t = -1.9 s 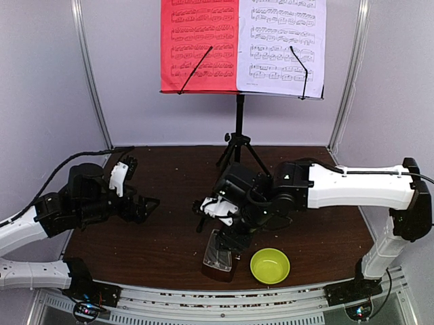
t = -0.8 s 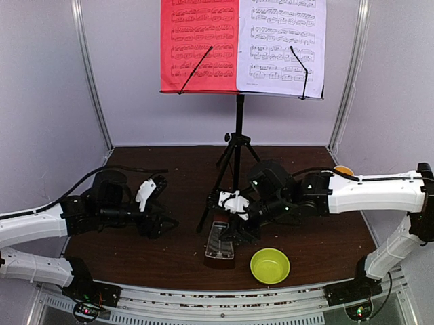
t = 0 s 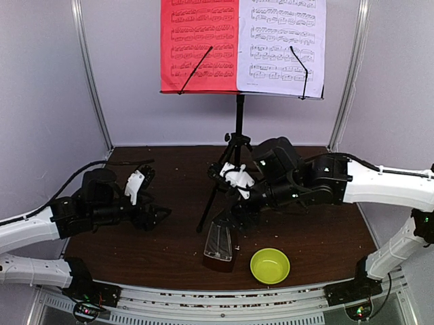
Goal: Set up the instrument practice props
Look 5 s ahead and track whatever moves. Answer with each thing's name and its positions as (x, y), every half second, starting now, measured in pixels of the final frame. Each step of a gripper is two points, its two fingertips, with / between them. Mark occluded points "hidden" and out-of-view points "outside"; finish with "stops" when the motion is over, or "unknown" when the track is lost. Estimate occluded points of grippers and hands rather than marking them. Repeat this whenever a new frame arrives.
reddish-brown metronome: (221, 246) (221, 246) (221, 246) (221, 246) (222, 245) (225, 230) (223, 217) (215, 218) (213, 221) (214, 224) (217, 223)
clear plastic metronome cover: (219, 242) (219, 242) (219, 242) (219, 242) (221, 241) (229, 226) (231, 214) (226, 217) (225, 219) stops
left gripper: (172, 211)/(155, 199) (162, 202)/(145, 191) (153, 193)/(134, 183) (152, 196)/(133, 185) (152, 199)/(133, 187) (160, 215)/(146, 202) (167, 230)/(157, 213) (175, 243)/(166, 218) (192, 248)/(183, 221) (199, 247)/(192, 226) (200, 242)/(195, 228)
right gripper: (213, 221)/(241, 233) (205, 226)/(250, 233) (197, 231)/(260, 232) (198, 237)/(239, 247) (206, 245)/(236, 252) (218, 224)/(236, 236) (223, 208)/(234, 224) (217, 210)/(233, 223) stops

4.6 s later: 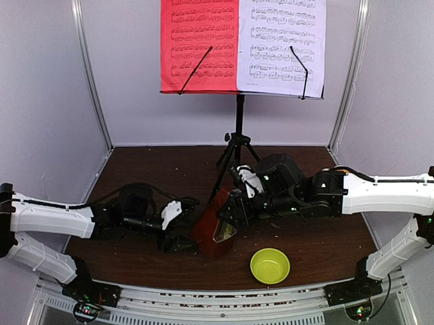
reddish-brown metronome: (215, 225) (217, 223) (219, 222) (224, 226) (219, 228) (220, 232) (220, 232) (220, 232) (211, 235) (205, 236) (205, 236)
clear plastic metronome cover: (227, 222) (228, 219) (230, 219) (230, 222) (218, 223) (222, 227) (222, 227) (222, 227) (209, 231) (201, 232) (201, 232)
left gripper: (199, 246)/(194, 227) (200, 241)/(196, 228) (201, 237)/(195, 225) (191, 226)/(179, 206) (182, 217)/(167, 198) (180, 216)/(165, 199) (187, 217)/(176, 205) (194, 218)/(187, 211) (198, 206)/(193, 202) (198, 202)/(190, 197) (196, 208)/(178, 198)
right gripper: (216, 214)/(235, 227) (219, 211)/(236, 225) (220, 210)/(236, 224) (219, 218)/(236, 231) (201, 233)/(238, 236) (204, 234)/(243, 242) (220, 231)/(242, 241) (236, 228)/(241, 240) (226, 236)/(230, 244) (223, 239)/(227, 244) (231, 237)/(234, 240)

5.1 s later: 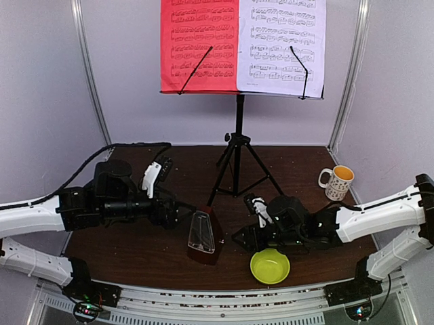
reddish-brown metronome: (205, 236) (205, 236) (207, 236) (205, 235) (203, 235) (203, 235) (203, 236) (207, 211) (208, 200) (210, 197) (212, 195)
clear plastic metronome cover: (201, 232) (201, 232) (204, 232) (201, 230) (197, 229) (197, 230) (199, 231) (201, 209) (201, 199) (203, 197) (204, 194)
left gripper: (196, 209)/(176, 198) (211, 223)/(205, 214) (226, 223)/(219, 211) (216, 223)/(214, 209) (206, 223)/(208, 207) (205, 225)/(211, 209) (209, 228)/(215, 211) (212, 216)/(224, 198) (215, 212)/(226, 192) (217, 209)/(230, 188) (219, 206)/(233, 184)
right gripper: (232, 236)/(235, 240) (230, 235)/(233, 238) (238, 222)/(241, 226) (241, 217)/(244, 221) (243, 213)/(246, 217) (245, 213)/(248, 216) (244, 217)/(248, 220) (245, 224)/(248, 227) (238, 222)/(241, 225) (232, 216)/(235, 219) (228, 208)/(231, 211)

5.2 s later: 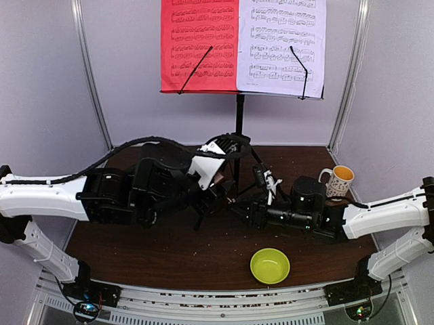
reddish-brown metronome: (212, 194) (214, 189) (215, 184) (215, 180) (214, 195) (215, 215) (222, 231) (227, 228) stops
clear plastic metronome cover: (204, 193) (205, 188) (205, 184) (204, 181) (205, 195) (207, 212) (216, 228) (220, 225) stops
left gripper: (219, 203)/(233, 183) (216, 198)/(230, 177) (213, 192)/(228, 171) (211, 188)/(227, 168) (211, 202)/(225, 182) (215, 218)/(228, 199) (226, 230)/(239, 216) (236, 220)/(245, 210) (234, 218)/(233, 204) (232, 219)/(226, 203) (233, 220)/(227, 204)
right gripper: (228, 204)/(230, 208) (228, 198)/(229, 201) (228, 192)/(229, 195) (227, 188)/(229, 191) (236, 196)/(238, 199) (247, 203)/(249, 206) (260, 206)/(262, 209) (258, 205)/(260, 208) (246, 200)/(248, 202) (240, 196)/(242, 198) (239, 194)/(241, 197)

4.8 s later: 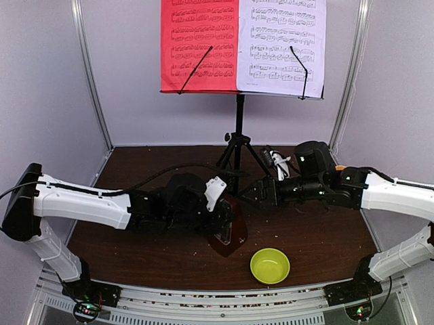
clear plastic metronome cover: (222, 224) (222, 226) (222, 227) (222, 227) (221, 227) (219, 226) (202, 214) (162, 204) (163, 199) stops
left gripper: (233, 219)/(227, 204) (232, 220)/(227, 204) (230, 212)/(224, 201) (231, 214)/(224, 203) (230, 217)/(224, 207) (227, 216)/(221, 208) (206, 202)/(202, 196) (167, 188)/(162, 187) (173, 185)/(166, 184) (172, 183)/(164, 182) (168, 182)/(161, 180)
right gripper: (239, 194)/(241, 197) (238, 195)/(240, 198) (234, 201)/(236, 205) (232, 203)/(235, 207) (231, 203)/(234, 207) (231, 204)/(234, 207) (231, 204)/(234, 207) (230, 204)/(233, 208) (229, 205)/(232, 208) (233, 201)/(236, 206) (237, 197)/(241, 202)

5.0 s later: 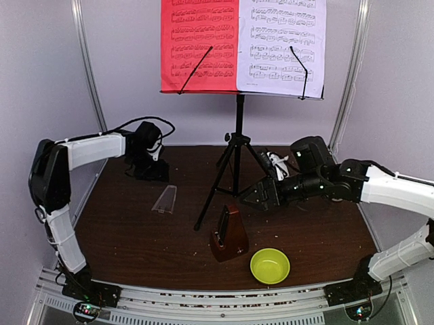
reddish-brown metronome: (229, 234) (229, 234) (229, 234) (228, 232) (225, 226) (224, 224) (224, 224) (219, 219) (216, 217) stops
left gripper: (168, 181)/(161, 180) (190, 206)/(188, 204) (209, 226)/(207, 224) (207, 223)/(204, 221) (202, 218)/(199, 215) (197, 216)/(195, 214) (195, 219)/(193, 216) (194, 219)/(192, 217) (191, 218)/(189, 216) stops
right gripper: (237, 196)/(241, 202) (256, 234)/(260, 237) (250, 238)/(253, 242) (245, 235)/(249, 239) (244, 225)/(249, 230) (243, 219)/(248, 224) (244, 224)/(249, 229) (234, 217)/(239, 222) (230, 211)/(234, 216) (226, 210)/(229, 214) (214, 208)/(216, 211)

